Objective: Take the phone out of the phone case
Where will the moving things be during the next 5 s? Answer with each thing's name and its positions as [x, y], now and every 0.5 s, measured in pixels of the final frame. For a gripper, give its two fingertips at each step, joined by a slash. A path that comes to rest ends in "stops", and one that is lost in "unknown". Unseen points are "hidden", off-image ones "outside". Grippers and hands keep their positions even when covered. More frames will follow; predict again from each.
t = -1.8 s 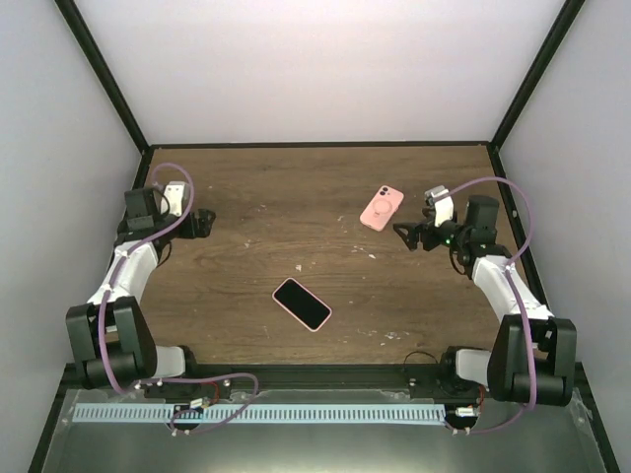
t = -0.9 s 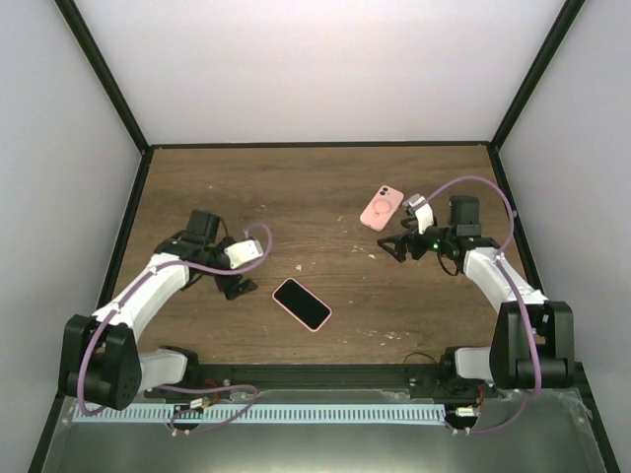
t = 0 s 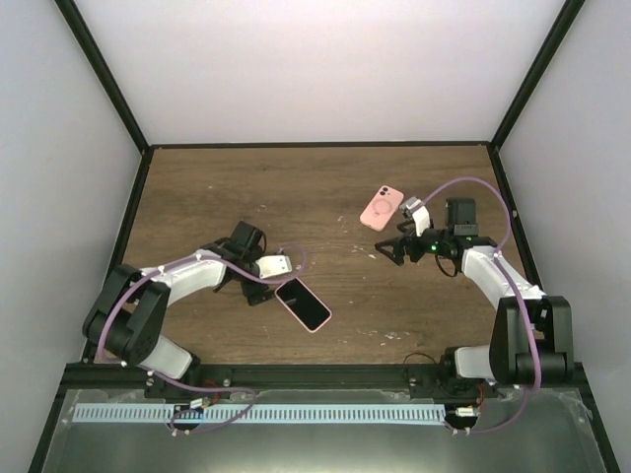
black-screen smartphone: [303, 305] [306, 305] [309, 305] [308, 305] [308, 305] [307, 306] [299, 293] [299, 291] [299, 291] [299, 289] [300, 280]
pink phone case: [303, 305] [306, 305] [309, 305] [308, 305] [308, 305] [307, 306] [299, 293] [299, 291] [299, 291] [299, 289] [300, 280]
robot's left gripper: [265, 265]/[273, 296] [293, 243]/[302, 273] [296, 238]/[306, 267] [290, 281]/[291, 317] [343, 293]/[337, 329] [330, 286]/[326, 322] [280, 267]/[286, 301] [283, 273]/[283, 306] [306, 263]/[295, 294] [303, 276]/[291, 305] [303, 276]/[296, 300]
robot's right gripper: [376, 246]/[397, 228] [376, 245]/[397, 228] [377, 242]/[399, 225] [378, 240]/[401, 223] [390, 230]/[417, 216] [391, 229]/[419, 214] [389, 229]/[415, 214] [385, 224]/[408, 207] [385, 227]/[407, 210] [386, 229]/[409, 210] [386, 224]/[409, 204]

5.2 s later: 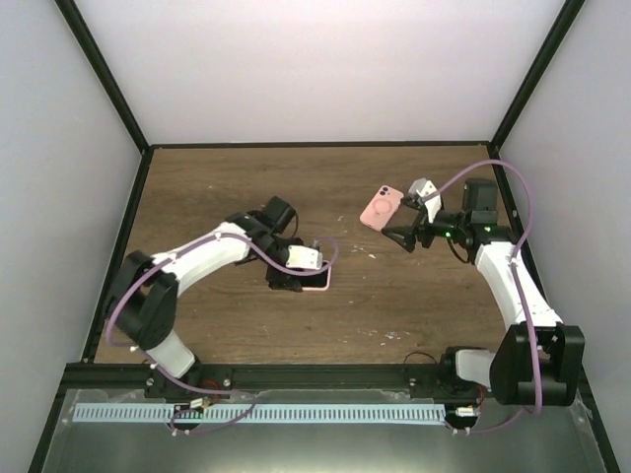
black-screen smartphone: [301, 276] [299, 225] [296, 208] [295, 204] [300, 204] [315, 205] [322, 216] [326, 226] [328, 233] [328, 235] [327, 238]
pink phone case: [301, 276] [299, 225] [296, 208] [295, 204] [300, 204] [315, 205] [322, 216] [326, 226] [328, 233] [328, 235] [327, 238]
robot's left gripper: [304, 264]/[300, 290] [289, 211]/[303, 235] [286, 197]/[305, 217] [286, 195]/[307, 215] [287, 196]/[307, 217] [271, 200]/[296, 227] [275, 232]/[291, 260] [284, 240]/[296, 264] [282, 237]/[295, 256] [285, 243]/[292, 266] [288, 245]/[293, 264]
robot's right gripper: [383, 230]/[401, 201] [340, 204]/[356, 184] [312, 191]/[325, 187] [303, 198]/[311, 199] [305, 198]/[307, 198] [327, 195]/[328, 194] [338, 213]/[337, 211] [340, 221]/[339, 218] [340, 225]/[338, 222] stops

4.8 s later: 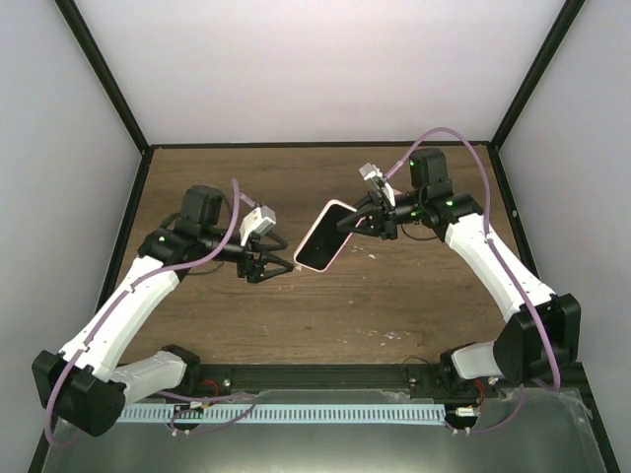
black-screen smartphone: [327, 236] [325, 241] [323, 245] [323, 237] [323, 230] [325, 232] [326, 235] [321, 236] [318, 235] [316, 221] [315, 217]
pink phone case: [327, 236] [325, 241] [323, 245] [323, 237] [323, 230] [325, 232] [326, 235] [321, 236] [318, 235] [316, 221] [315, 217]
robot's left gripper: [288, 247]/[293, 268] [286, 242]/[293, 256] [280, 234]/[291, 246] [283, 242]/[288, 258] [289, 244]/[294, 254] [284, 239]/[290, 247] [266, 233]/[275, 241] [289, 245]/[291, 260] [300, 254]/[300, 257] [301, 242]/[301, 244] [299, 235]/[299, 237]
robot's right gripper: [339, 226]/[337, 223] [338, 225]/[337, 222] [337, 234]/[335, 231] [338, 219]/[337, 216] [335, 223]/[334, 220] [333, 222]/[332, 219] [340, 225]/[338, 222] [335, 223]/[333, 220] [327, 226]/[326, 223] [323, 222]/[321, 216] [317, 214]/[315, 210]

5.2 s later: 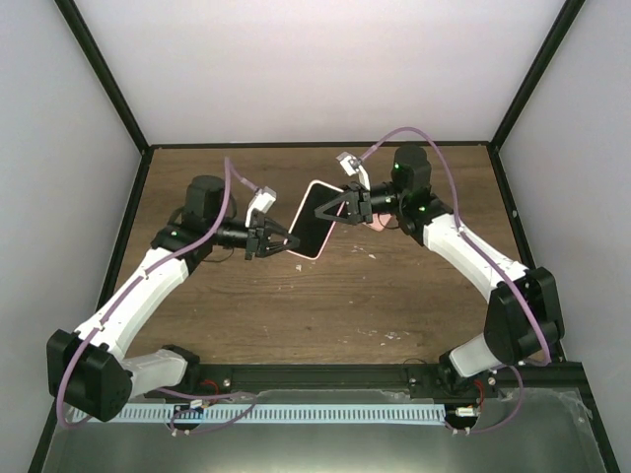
black-screen smartphone: [315, 220] [314, 230] [314, 235] [315, 233] [315, 228] [312, 221] [315, 225] [321, 232] [319, 228] stops
pink phone case: [315, 220] [314, 230] [314, 235] [315, 233] [315, 228] [312, 221] [315, 225] [321, 232] [319, 228] stops
robot's left gripper: [299, 241]/[299, 242] [296, 246]/[297, 251] [273, 244]/[276, 256] [283, 251]/[286, 263] [285, 249]/[288, 255] [281, 239]/[284, 245] [270, 233]/[276, 240] [265, 236]/[270, 246] [281, 246]/[282, 258] stops

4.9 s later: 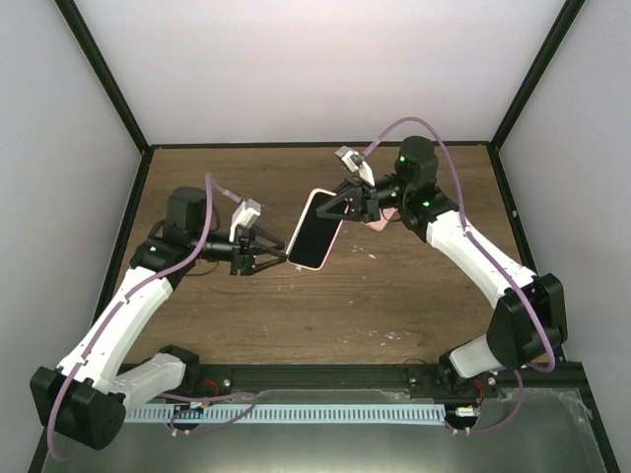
black-screen smartphone: [317, 230] [316, 228] [308, 236] [300, 240] [295, 230] [275, 207] [268, 208] [266, 210] [264, 211] [263, 210] [262, 206]
pink phone case: [317, 230] [316, 228] [308, 236] [300, 240] [295, 230] [275, 207] [268, 208] [266, 210] [264, 211] [263, 210] [262, 206]
robot's left gripper: [285, 247]/[286, 258] [286, 245]/[288, 251] [290, 250]/[291, 254] [294, 255]/[294, 257] [285, 242]/[285, 243] [267, 221]/[268, 221] [263, 220]/[263, 218] [262, 222]/[263, 220] [262, 221]/[262, 220] [261, 221]/[262, 219] [260, 217]/[260, 215]
robot's right gripper: [318, 214]/[316, 212] [317, 214]/[316, 212] [307, 223]/[306, 221] [299, 231]/[298, 229] [300, 225]/[296, 216] [299, 205]/[306, 191] [263, 225]/[271, 203] [254, 228]/[262, 205] [253, 228]/[261, 205] [256, 228]/[263, 209] [259, 220]/[262, 207]

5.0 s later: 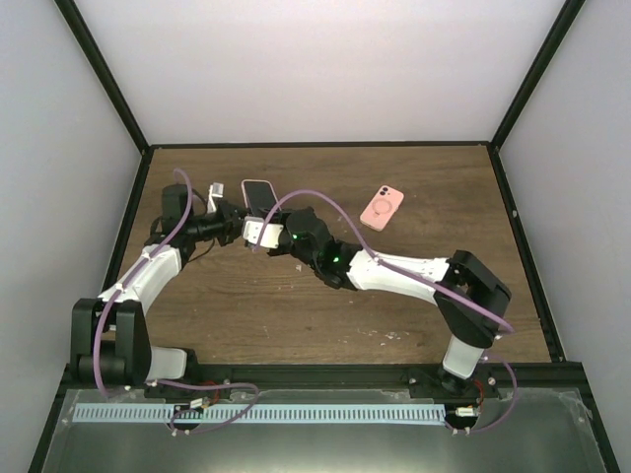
black-screen smartphone: [262, 206] [260, 204] [261, 208] [259, 203] [262, 194] [270, 181] [296, 165] [334, 200] [336, 200] [336, 195] [315, 185]
pink phone case: [262, 206] [260, 204] [261, 208] [259, 203] [256, 205] [254, 207] [262, 216] [288, 227] stops
robot's left gripper: [260, 216]/[260, 215] [258, 213]/[258, 211] [259, 217]/[259, 215] [258, 214]/[258, 212] [256, 215]/[256, 214] [249, 222]/[250, 221] [261, 232]/[262, 231] [282, 239]/[283, 238] [284, 239]/[286, 237] [265, 237]/[282, 223] [256, 204]/[268, 190]
robot's right gripper: [259, 220]/[262, 207] [259, 212]/[260, 209] [262, 214]/[262, 211] [260, 213]/[262, 207] [260, 210]/[261, 208] [272, 175]/[273, 172] [310, 169]/[311, 167] [339, 203]/[340, 201] [339, 205]/[341, 203] [336, 202]/[338, 200] [308, 197]/[309, 196]

